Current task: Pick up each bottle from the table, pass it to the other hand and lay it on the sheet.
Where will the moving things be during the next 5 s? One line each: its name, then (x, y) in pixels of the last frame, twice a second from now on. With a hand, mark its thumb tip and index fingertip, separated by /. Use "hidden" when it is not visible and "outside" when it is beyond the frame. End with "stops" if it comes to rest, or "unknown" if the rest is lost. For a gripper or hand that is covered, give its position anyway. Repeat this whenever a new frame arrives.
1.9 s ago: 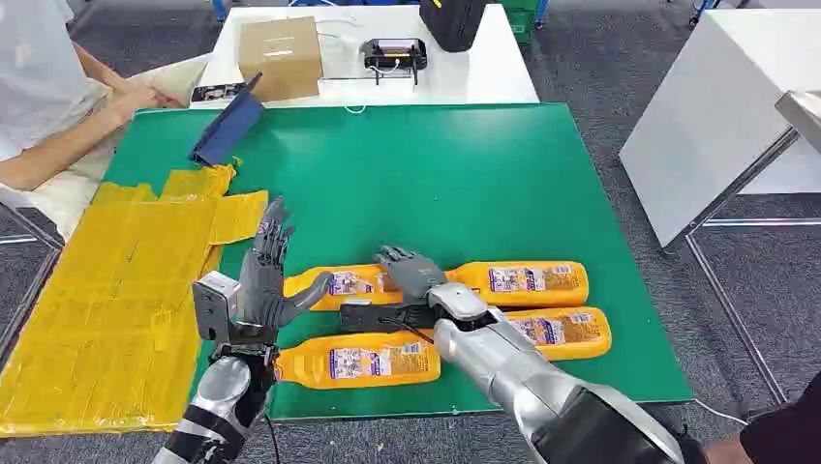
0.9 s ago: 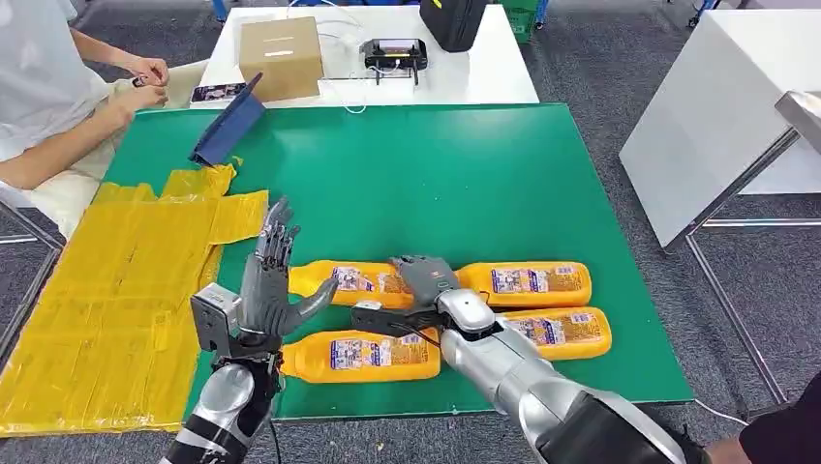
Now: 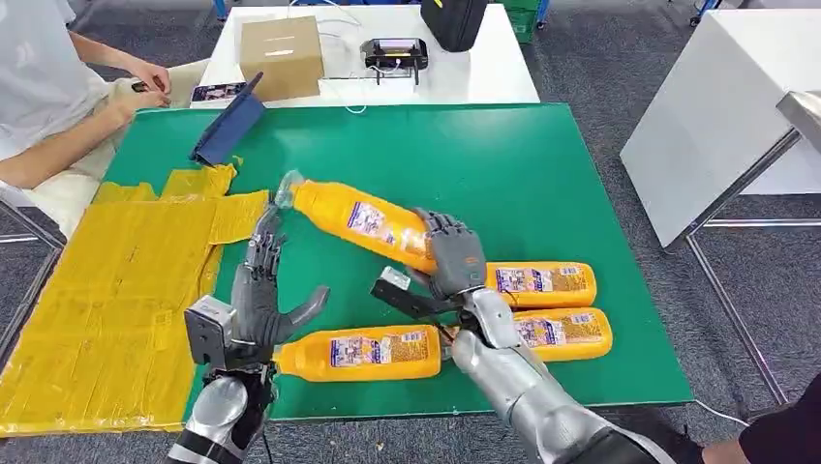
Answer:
orange detergent bottle: (366, 223) (373, 235) (367, 253) (338, 270) (330, 279) (316, 286) (302, 292) (291, 287) (288, 237) (250, 235) (203, 245)
left robot hand: (326, 290)/(276, 211) (328, 298)/(289, 216) (330, 304)/(299, 219) (337, 310)/(314, 211) (332, 316)/(310, 211) (327, 318)/(309, 216) (321, 321)/(309, 221) (313, 314)/(306, 221) (294, 271)/(298, 196) (261, 262)/(271, 201) (226, 262)/(239, 213)
right robot hand: (408, 269)/(417, 210) (404, 293)/(424, 228) (394, 318)/(420, 247) (376, 333)/(395, 260) (370, 338)/(386, 267) (358, 342)/(370, 270) (347, 346)/(354, 272) (338, 348)/(344, 271) (341, 346)/(358, 253) (337, 354)/(340, 263) (332, 363)/(314, 279)
human hand on the left: (153, 91)/(171, 101) (166, 110)/(186, 112) (180, 129)/(202, 126) (178, 131)/(201, 127) (181, 137)/(202, 133) (180, 140)/(200, 135) (180, 143)/(197, 138) (173, 136)/(188, 131) (142, 88)/(155, 85) (137, 81)/(152, 81) (138, 83)/(155, 88)
human hand on the right: (154, 83)/(168, 91) (140, 67)/(155, 75) (130, 56)/(146, 64) (130, 60)/(147, 68) (129, 65)/(146, 74) (129, 67)/(145, 76) (128, 70)/(144, 79) (127, 72)/(144, 80) (128, 73)/(147, 77) stops

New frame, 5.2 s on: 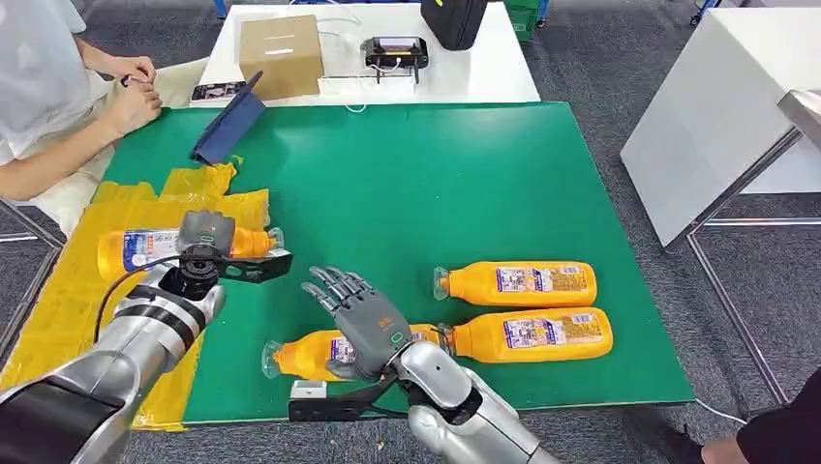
orange detergent bottle: (185, 249) (190, 260) (190, 265) (157, 200) (130, 108) stops
orange detergent bottle: (358, 354) (358, 353) (358, 351) (358, 351) (358, 350) (359, 333) (359, 319) (361, 313) (402, 254) (460, 231) (446, 234)
left robot hand: (212, 261)/(226, 218) (228, 264)/(242, 219) (269, 250)/(285, 195) (291, 234)/(233, 154) (260, 226)/(166, 138) (271, 231)/(177, 133) (278, 232)/(185, 133) (283, 233)/(191, 132) (336, 288)/(299, 183) (345, 308)/(316, 206) (343, 320)/(323, 217)
right robot hand: (330, 367)/(304, 286) (342, 361)/(318, 285) (343, 360)/(319, 287) (342, 365)/(325, 289) (348, 369)/(340, 288) (375, 372)/(363, 296) (382, 351)/(368, 290) (382, 341)/(371, 288) (413, 301)/(446, 232) (456, 281)/(510, 222) (446, 283)/(496, 223)
human hand on the left: (139, 85)/(156, 91) (145, 121)/(163, 132) (154, 209)/(172, 231) (140, 206)/(156, 222) (136, 140)/(153, 150) (103, 74)/(118, 76) (105, 85)/(121, 85) (126, 129)/(141, 136) (112, 99)/(128, 105) (119, 108)/(137, 115) (126, 107)/(143, 113)
human hand on the right: (133, 77)/(150, 81) (133, 68)/(150, 73) (128, 45)/(145, 50) (130, 39)/(148, 45) (140, 27)/(158, 31) (117, 47)/(132, 56) (122, 56)/(139, 67) outside outside (174, 87)/(193, 81) (171, 85)/(189, 77)

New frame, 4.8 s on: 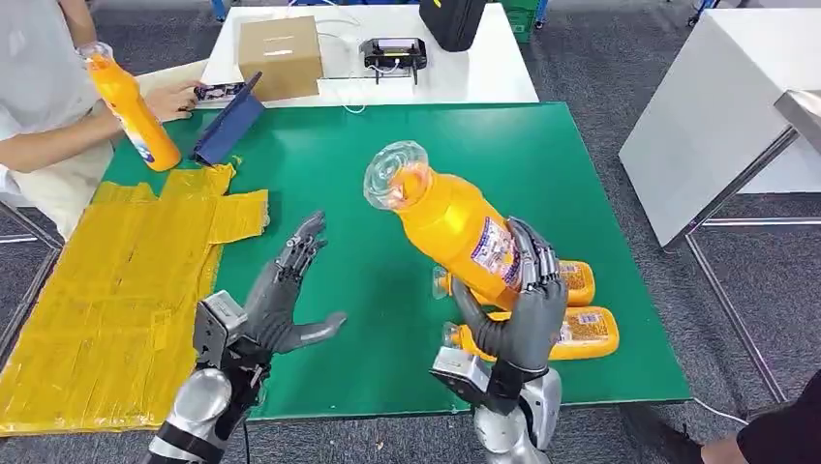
orange detergent bottle: (457, 231) (429, 239) (368, 264) (329, 286) (319, 297) (308, 282) (280, 247) (251, 211) (200, 237) (166, 276) (162, 282)
left robot hand: (344, 317)/(322, 215) (343, 324)/(325, 221) (337, 323)/(325, 216) (337, 326)/(326, 214) (344, 328)/(332, 233) (340, 312)/(332, 246) (317, 276)/(316, 212) (294, 240)/(299, 178) (243, 250)/(253, 198) (209, 276)/(218, 230) (213, 278)/(216, 234)
right robot hand: (455, 281)/(508, 222) (433, 286)/(477, 225) (381, 311)/(401, 244) (347, 333)/(351, 262) (337, 343)/(341, 271) (344, 343)/(357, 270) (356, 338)/(382, 263) (368, 334)/(408, 255) (379, 323)/(420, 241) (384, 316)/(417, 232) (383, 317)/(414, 232)
human hand on the left: (128, 114)/(145, 121) (122, 97)/(140, 102) (118, 137)/(132, 145) (117, 159)/(128, 168) (117, 159)/(128, 168) (118, 147)/(132, 155) (122, 116)/(140, 124) (127, 85)/(149, 92) (119, 74)/(144, 79) (113, 74)/(139, 78) (112, 74)/(137, 77)
human hand on the right: (186, 94)/(205, 85) (149, 73)/(164, 66) outside outside outside outside outside (140, 69)/(162, 72) (133, 74)/(152, 79) (128, 77)/(145, 83) (127, 76)/(144, 83)
second person's hand: outside outside outside outside outside outside outside outside (779, 368)/(798, 379) (772, 322)/(796, 339) (768, 292)/(795, 311)

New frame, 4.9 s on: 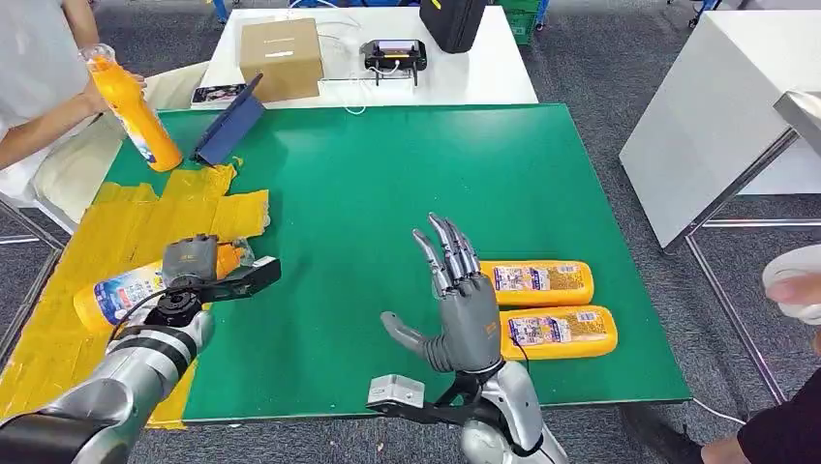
orange detergent bottle: (162, 285) (164, 272) (163, 272) (163, 272) (163, 272) (163, 272) (163, 272) (145, 247) (95, 129) stops
orange detergent bottle: (536, 333) (536, 333) (536, 333) (536, 333) (540, 335) (546, 337) (552, 340) (552, 340) (552, 340) (555, 343) (558, 346)
left robot hand: (205, 282)/(212, 237) (244, 263)/(232, 222) (244, 251)/(200, 191) (247, 252)/(174, 194) (252, 260)/(167, 198) (258, 274)/(173, 204) (264, 286)/(178, 209) (263, 290)/(177, 211) (262, 288)/(176, 211) (264, 287)/(180, 211) (266, 286)/(183, 210)
right robot hand: (382, 315)/(414, 231) (387, 322)/(413, 238) (414, 333)/(431, 253) (461, 357)/(469, 282) (491, 368)/(497, 295) (511, 371)/(518, 298) (529, 374)/(538, 301) (535, 374)/(543, 302) (541, 374)/(553, 305) (546, 375)/(554, 311) (550, 376)/(555, 318)
human hand on the left: (113, 74)/(139, 78) (108, 73)/(132, 74) (109, 41)/(131, 36) (111, 56)/(131, 52) (101, 79)/(119, 81) (82, 108)/(99, 116) (65, 150)/(82, 165) (124, 229)/(117, 277) (108, 153)/(133, 167) (104, 148)/(127, 160) (100, 143)/(121, 153)
human hand on the right: (128, 77)/(145, 83) (124, 73)/(140, 79) (117, 33)/(135, 41) (121, 45)/(139, 54) outside outside outside outside outside outside (145, 100)/(159, 108)

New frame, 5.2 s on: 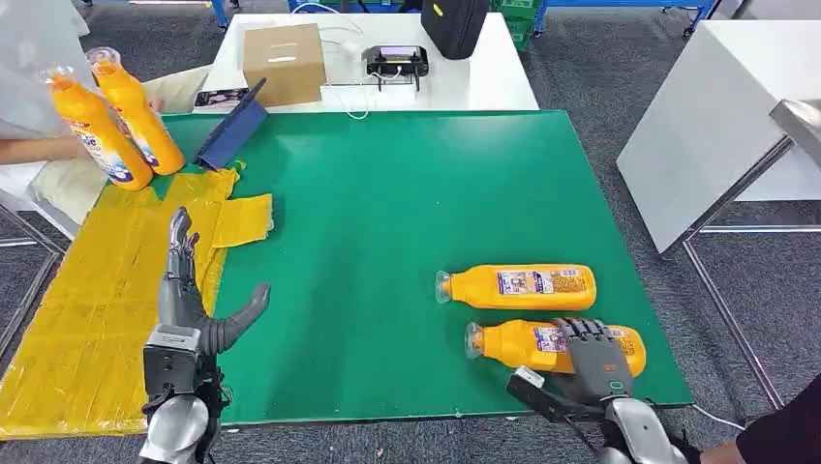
orange detergent bottle: (559, 347) (561, 290) (528, 234) (462, 228) (355, 283) (336, 294) (338, 302) (338, 307) (335, 307) (299, 256) (239, 215)
left robot hand: (267, 286)/(185, 210) (285, 298)/(215, 216) (328, 320)/(287, 222) (345, 324)/(316, 220) (345, 314)/(313, 210) (349, 328)/(318, 220) (358, 335)/(344, 241) (362, 339)/(357, 266) (361, 338)/(353, 271) (332, 282)/(314, 220) (280, 241)/(279, 183)
right robot hand: (552, 377)/(555, 320) (551, 329)/(588, 256) (511, 271)/(562, 216) (448, 260)/(495, 218) (371, 320)/(377, 261) (358, 333)/(362, 274) (363, 343)/(364, 281) (365, 349)/(365, 285) (363, 350)/(363, 285) (382, 319)/(417, 236) (452, 294)/(538, 215)
human hand on the left: (99, 141)/(118, 150) (99, 135)/(118, 144) (102, 158)/(120, 167) stops

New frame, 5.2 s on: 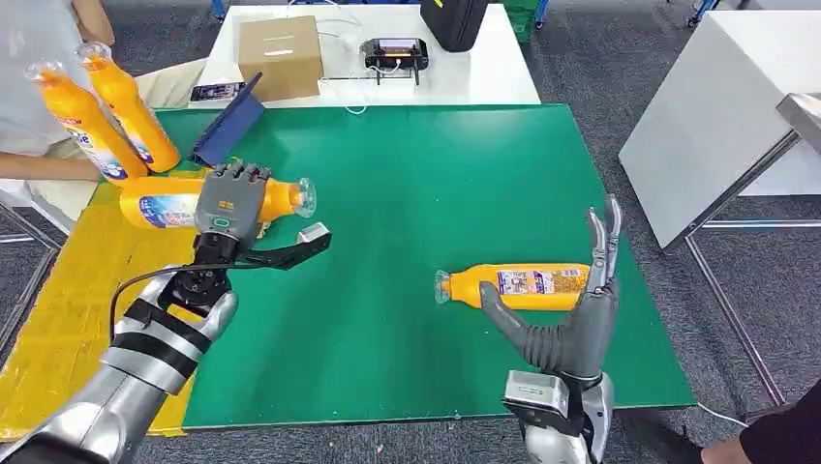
orange detergent bottle: (213, 201) (189, 265) (201, 252) (207, 247) (207, 247) (207, 247) (207, 247) (207, 247) (207, 248) (131, 244) (18, 236)
left robot hand: (258, 228)/(267, 170) (233, 278)/(244, 238) (244, 274)/(250, 227) (261, 270)/(262, 211) (261, 268)/(223, 199) (259, 267)/(184, 189) (274, 270)/(201, 188) (291, 270)/(227, 186) (300, 271)/(236, 185) (305, 270)/(243, 184) (309, 269)/(248, 186)
right robot hand: (485, 286)/(591, 210) (488, 279)/(598, 203) (484, 277)/(587, 201) (480, 279)/(577, 203) (508, 304)/(559, 229) (542, 325)/(550, 253) (561, 310)/(571, 247) (550, 298)/(556, 236) (539, 297)/(534, 237) (530, 298)/(518, 245) (529, 299)/(516, 254)
human hand on the left: (103, 163)/(121, 172) (103, 163)/(121, 172) (103, 163)/(121, 172) (95, 124)/(113, 129) (93, 92)/(112, 91) (94, 74)/(113, 68) (93, 80)/(112, 76) (71, 107)/(88, 110) (83, 173)/(88, 201) (114, 213)/(116, 255) (8, 204)/(18, 238)
human hand on the right: outside outside outside (109, 29)/(127, 40) (114, 40)/(131, 48) (119, 51)/(136, 57) (122, 55)/(139, 63) (124, 60)/(140, 70) (132, 65)/(149, 74) outside outside

